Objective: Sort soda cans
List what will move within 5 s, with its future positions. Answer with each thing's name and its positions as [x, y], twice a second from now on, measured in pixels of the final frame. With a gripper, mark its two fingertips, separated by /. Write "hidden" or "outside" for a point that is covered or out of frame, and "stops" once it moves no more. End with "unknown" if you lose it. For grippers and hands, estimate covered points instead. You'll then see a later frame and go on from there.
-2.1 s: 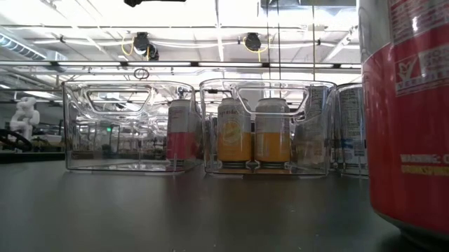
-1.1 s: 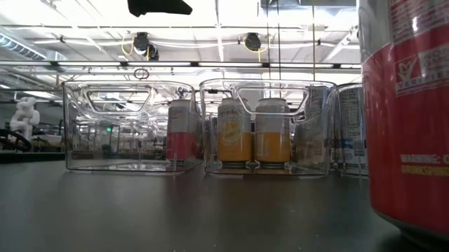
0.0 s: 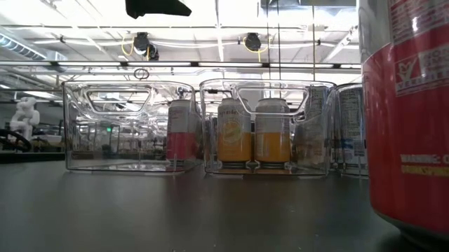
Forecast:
robot's left gripper: [192, 10]/outside [192, 10]/outside [192, 10]/outside outside outside outside outside outside outside outside [403, 53]/outside
robot's right gripper: [359, 51]/[359, 51] [357, 61]/[357, 61] stops

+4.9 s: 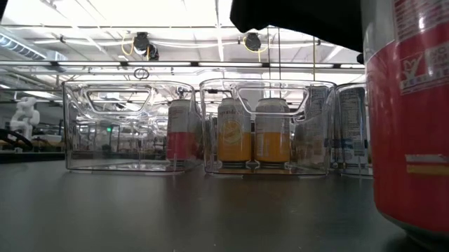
red and white soda can: [411, 115] [404, 113] [315, 49] [185, 9] [142, 32] [139, 76] [143, 109] [147, 130] stops
robot's left gripper: [405, 50]/outside [407, 52]/outside outside outside [130, 36]/[137, 31] [143, 69]/[153, 62] [148, 99]/[159, 93] [151, 119]/[163, 113] [152, 122]/[165, 115] stops

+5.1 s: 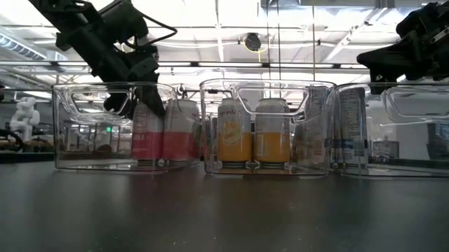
robot's left gripper: [152, 123]/[167, 113] [151, 109]/[165, 97] [155, 70]/[166, 47] [153, 30]/outside [123, 6]/outside [125, 15]/outside outside outside [143, 20]/outside [127, 37]/[99, 7] [118, 49]/[90, 20]

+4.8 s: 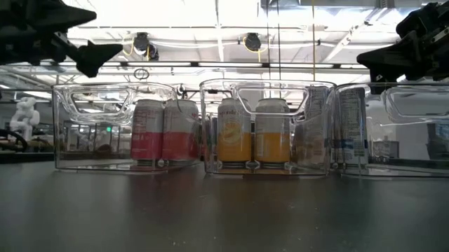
robot's left gripper: [121, 44]/[92, 13] [119, 65]/[96, 41] [118, 65]/[90, 40] [118, 66]/[93, 39] [116, 62]/[99, 46] [105, 55]/[97, 51] stops

